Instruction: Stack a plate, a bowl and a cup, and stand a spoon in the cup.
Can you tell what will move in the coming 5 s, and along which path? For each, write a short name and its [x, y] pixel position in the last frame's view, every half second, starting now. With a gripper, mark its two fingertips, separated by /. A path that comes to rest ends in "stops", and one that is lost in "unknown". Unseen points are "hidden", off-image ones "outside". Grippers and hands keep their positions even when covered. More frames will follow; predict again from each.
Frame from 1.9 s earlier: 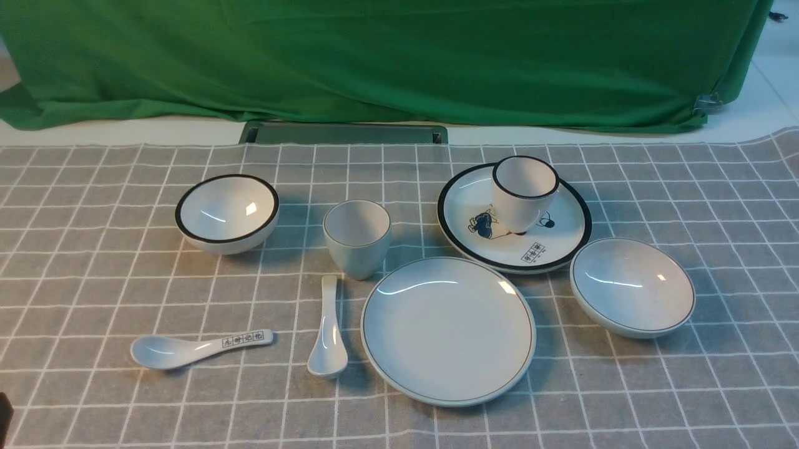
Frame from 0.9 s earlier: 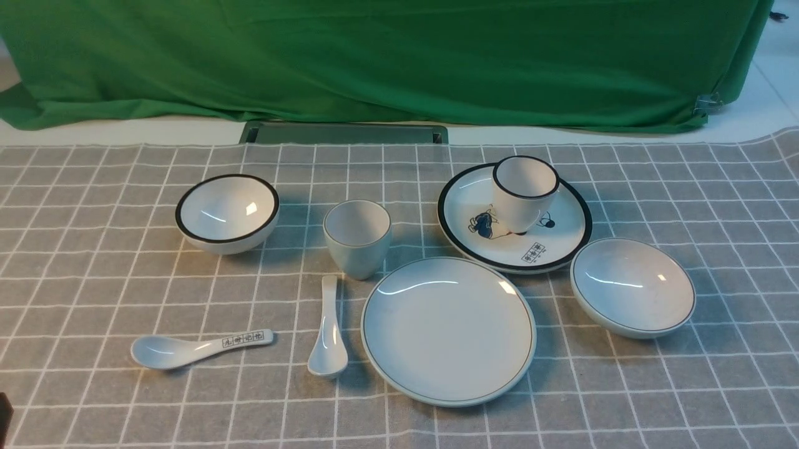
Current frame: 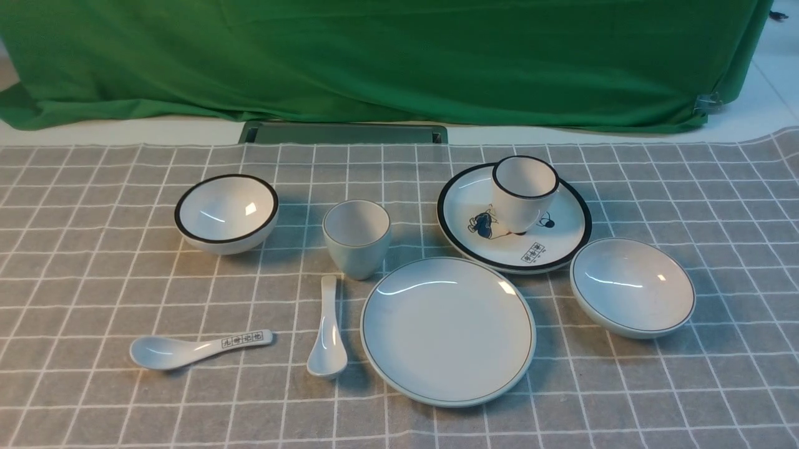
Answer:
white bowl with thin rim line: [633, 288] [633, 288] [633, 288] [633, 288] [633, 288] [633, 288] [633, 288] [633, 288] [633, 288] [628, 281] [599, 272]
robot's left gripper: outside [38, 334]/[40, 334] [172, 313]/[174, 313] [185, 317]/[187, 317] [190, 323]/[191, 323] [192, 323]/[194, 323] [213, 335]/[215, 336] [204, 360]/[205, 362] [198, 364]/[200, 366] stops
robot's right gripper: outside outside outside outside outside outside [702, 333]/[729, 320] [579, 306]/[608, 290] [547, 299]/[575, 282] [558, 310]/[571, 301] [519, 287]/[524, 282]

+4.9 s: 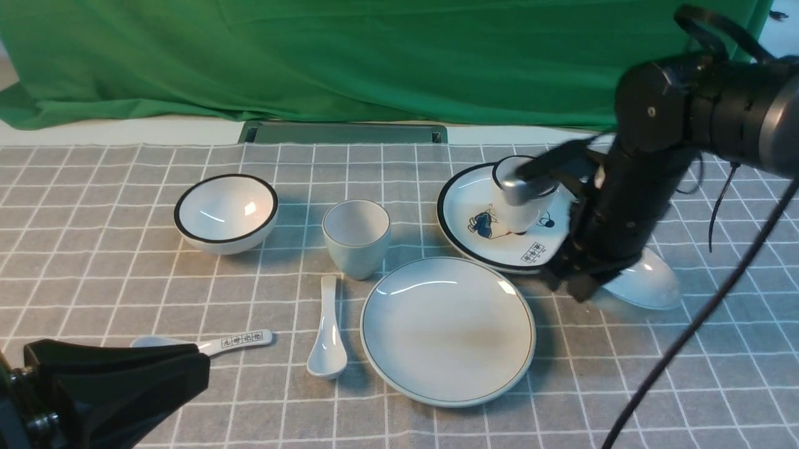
white bowl with thin rim line: [619, 268] [520, 289] [459, 305] [457, 311] stops
plain white cup: [357, 238] [357, 238] [357, 238] [357, 238] [357, 238] [357, 238] [357, 238] [368, 227] [418, 258] [449, 290] [454, 295]
robot's left gripper: [198, 369]/[199, 371] [197, 367]/[199, 369] [197, 367]/[199, 369] [197, 367]/[199, 369] [242, 340]/[243, 342] [352, 259]/[354, 261] [357, 227]/[372, 254] [365, 261]/[366, 263] [464, 288]/[465, 291] [468, 313]/[469, 315] [467, 305]/[472, 323]
robot's right gripper: [560, 291]/[565, 287] [397, 332]/[402, 325] [399, 341]/[404, 335] [389, 372]/[418, 339] [439, 322]/[463, 292] [628, 373]/[630, 371] [684, 423]/[685, 421] [684, 423]/[685, 420] [698, 419]/[700, 415] [701, 436]/[704, 432] outside

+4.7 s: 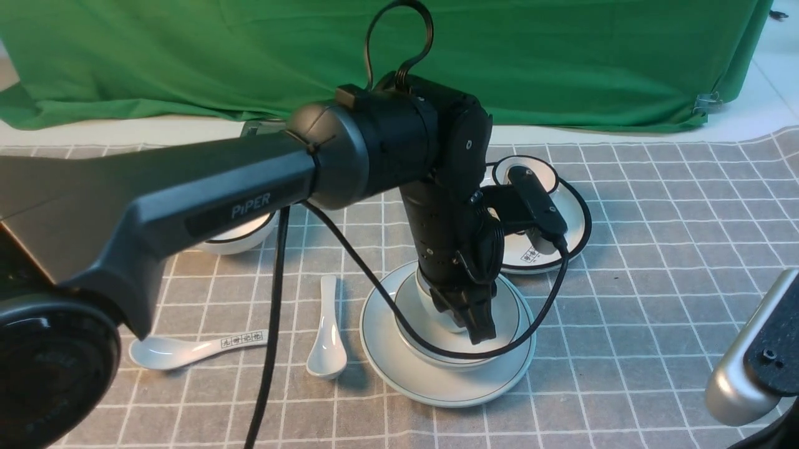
plain white spoon: [327, 331] [327, 331] [327, 331] [324, 332] [316, 334] [309, 337] [348, 302] [419, 241] [490, 180] [497, 204] [487, 234]
robot's left gripper: [468, 314]/[469, 317] [468, 288]/[479, 321] [396, 251]/[415, 273] [314, 283]/[340, 291] [309, 303]/[343, 313] [323, 305]/[333, 308] [335, 254]/[344, 257] [427, 144]/[440, 149] [527, 121]/[541, 129] [521, 173]/[530, 181] [510, 205]/[518, 213]
robot's right gripper: outside [692, 448]/[695, 444] [668, 418]/[671, 414] [665, 417]/[668, 412] [665, 418]/[669, 411] [666, 420]/[671, 412] [669, 425]/[674, 417] [748, 375]/[752, 371] [783, 387]/[786, 383] [791, 399]/[794, 396] [790, 398]/[793, 395]

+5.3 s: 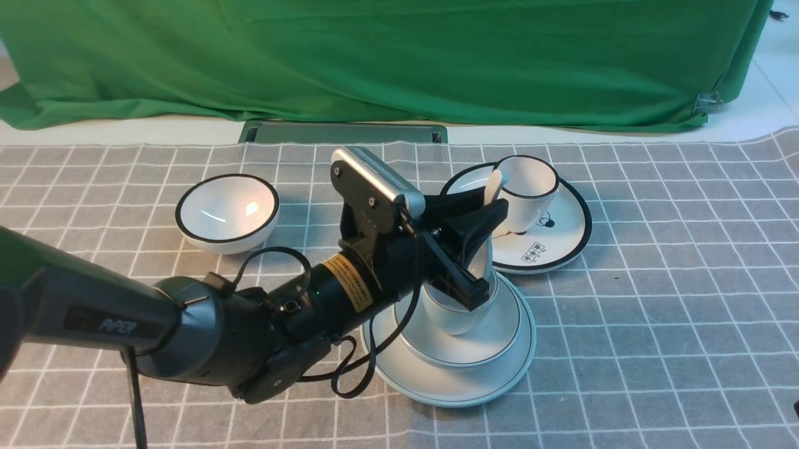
plain white spoon: [482, 244] [483, 258] [484, 269] stops
robot's left gripper: [508, 210]/[517, 217] [496, 219]/[519, 240] [461, 189]/[497, 219] [230, 136]/[231, 136] [97, 316]/[99, 317] [123, 352]/[125, 353] stops
robot's right gripper: [790, 398]/[793, 395] [790, 398]/[793, 395] [784, 384]/[787, 380] outside [798, 345]/outside outside outside outside outside stops

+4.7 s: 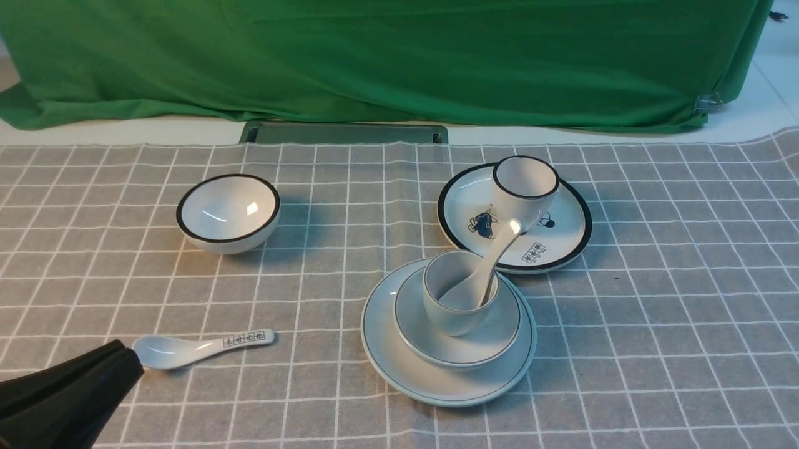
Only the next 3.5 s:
robot's left gripper: [125, 355]/[127, 356] [125, 355]/[127, 356] [112, 346]/[114, 348] outside [11, 406]/[13, 406] stops

